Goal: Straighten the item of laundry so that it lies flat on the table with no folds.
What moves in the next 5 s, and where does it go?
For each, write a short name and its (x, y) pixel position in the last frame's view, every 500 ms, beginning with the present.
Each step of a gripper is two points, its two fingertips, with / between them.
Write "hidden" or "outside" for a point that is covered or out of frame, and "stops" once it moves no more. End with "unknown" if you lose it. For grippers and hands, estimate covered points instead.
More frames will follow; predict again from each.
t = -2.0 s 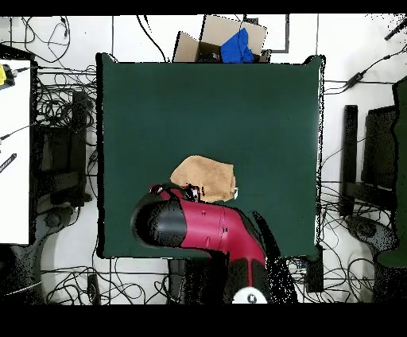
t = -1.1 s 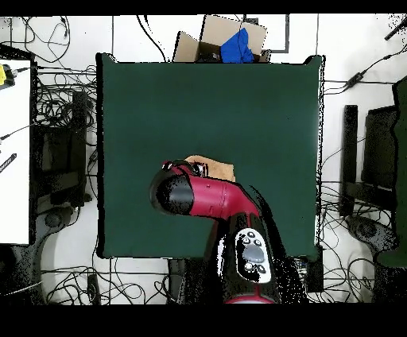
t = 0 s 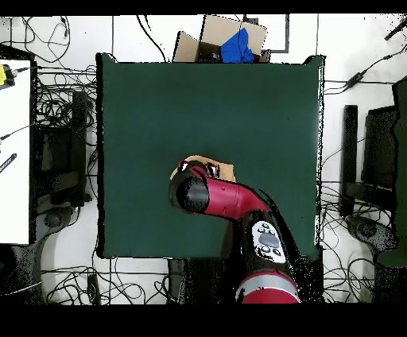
gripper: (195, 162)/(208, 163) (189, 161)/(201, 161) (186, 160)/(199, 160) (187, 160)/(199, 161) (180, 163)/(192, 164) (171, 161)/(183, 162) (168, 162)/(180, 163) (161, 164)/(172, 165) (152, 167)/(164, 167) (162, 165)/(174, 166) (175, 170)/(186, 171)

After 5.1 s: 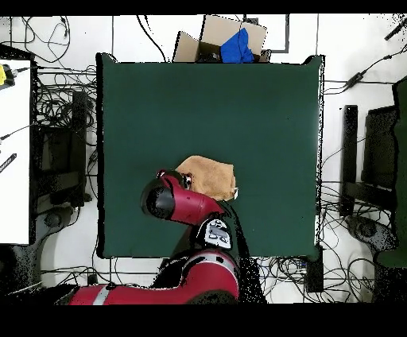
gripper: (176, 173)/(188, 175) (180, 178)/(192, 179) (182, 177)/(193, 179) (185, 176)/(188, 177) (186, 176)/(186, 176) (185, 176)/(185, 176) (185, 175)/(185, 175) (184, 175)/(184, 175) (181, 175)/(181, 175) stops

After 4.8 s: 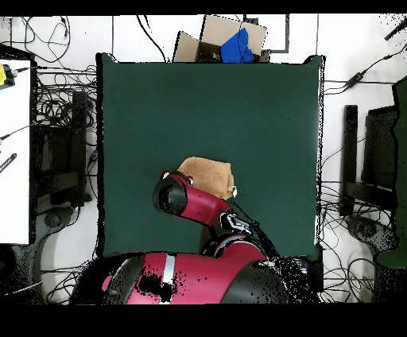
tan cloth: (203, 180) (200, 180) (188, 178) (179, 177) stops
gripper: (180, 175)/(180, 175) (176, 173)/(176, 173) (162, 171)/(162, 171) (151, 167)/(151, 167) (149, 166)/(149, 166) (141, 164)/(152, 166) (141, 160)/(152, 163) (157, 146)/(169, 149) (172, 138)/(184, 142) (175, 151)/(187, 155) (178, 175)/(190, 180)

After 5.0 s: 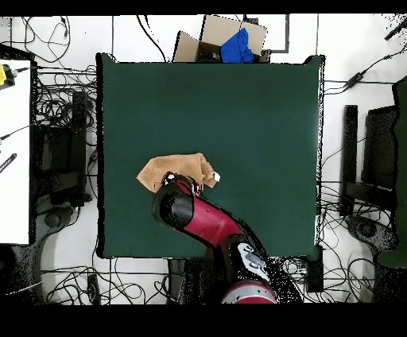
tan cloth: (177, 177) (177, 177) (177, 177) (177, 176) (177, 176) (177, 176) (177, 176) (178, 177) (176, 182) (167, 191) (165, 193)
gripper: (178, 175)/(190, 180) (178, 188)/(190, 192) (176, 192)/(188, 196) (175, 181)/(186, 185) (176, 177)/(187, 181) (172, 179)/(183, 183) (175, 178)/(175, 178) (175, 177)/(175, 177) (174, 183)/(174, 183) (163, 193)/(163, 193) (162, 202)/(162, 202)

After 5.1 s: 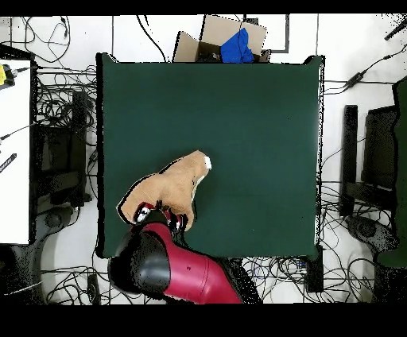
tan cloth: (165, 193) (174, 188) (180, 185) (206, 179) (219, 180) (222, 179) (228, 174) (234, 165) (237, 155) (237, 148) (243, 148)
gripper: (163, 202)/(163, 202) (171, 198)/(171, 198) (181, 195)/(181, 195) (208, 188)/(208, 188) (222, 189)/(222, 189) (224, 188)/(224, 188) (232, 182)/(232, 182) (239, 176)/(240, 176) (242, 163)/(242, 163) (239, 153)/(239, 153) (236, 153)/(236, 153)

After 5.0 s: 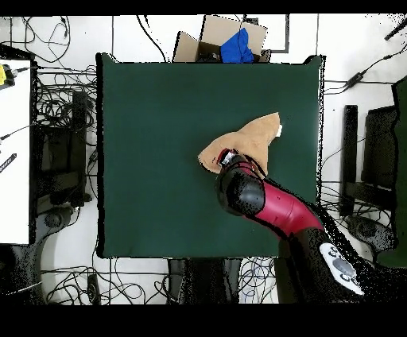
tan cloth: (243, 148) (245, 149) (245, 148) (244, 147) (233, 143) (229, 142) (216, 139) (201, 137) (192, 136) stops
gripper: (236, 154)/(236, 154) (236, 153)/(236, 153) (237, 151)/(237, 151) (234, 149)/(234, 149) (220, 146)/(220, 146) (215, 145)/(215, 145) (202, 141)/(202, 141) (183, 137)/(183, 137) (171, 140)/(174, 141) (166, 145)/(178, 150) (175, 147)/(187, 154)

